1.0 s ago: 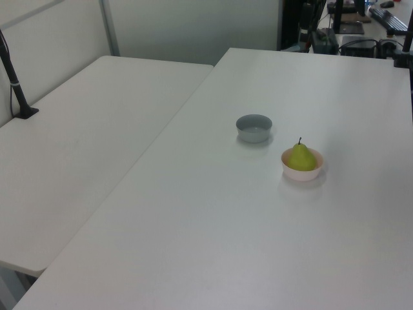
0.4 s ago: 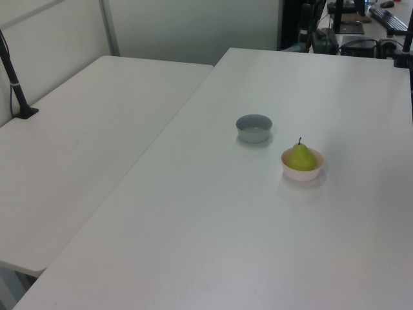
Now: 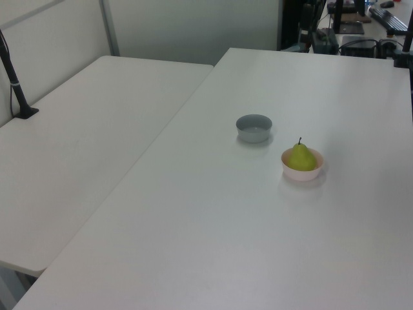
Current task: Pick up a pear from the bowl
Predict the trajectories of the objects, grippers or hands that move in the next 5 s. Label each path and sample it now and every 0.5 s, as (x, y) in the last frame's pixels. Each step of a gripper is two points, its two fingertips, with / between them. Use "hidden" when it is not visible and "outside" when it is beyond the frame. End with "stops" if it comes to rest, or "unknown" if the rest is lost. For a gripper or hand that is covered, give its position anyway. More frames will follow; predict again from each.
green pear: (301, 160) (301, 160) (301, 160) (301, 160) (301, 160) (301, 159) (301, 159) (299, 151) (304, 129) (316, 101) (331, 82)
gripper: (312, 32)/(304, 43) (325, 49)/(331, 59) (317, 90)/(326, 103) (307, 129)/(312, 145) (300, 142)/(305, 159) (300, 153)/(304, 166) (299, 154)/(303, 166) (297, 147)/(301, 158) (302, 125)/(305, 137) (316, 96)/(317, 107) (332, 77)/(332, 86)

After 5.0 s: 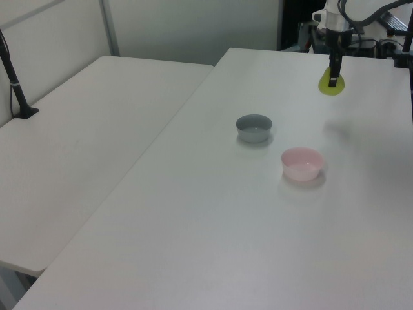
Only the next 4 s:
green pear: (332, 81) (332, 91) (335, 97) stops
gripper: (332, 77)/(332, 86) (334, 85)/(334, 94) (336, 93)/(336, 102) (337, 91)/(336, 102) (336, 75)/(332, 87) (339, 37)/(328, 48) (337, 18)/(328, 29) (320, 34)/(314, 45) (311, 37)/(304, 44)

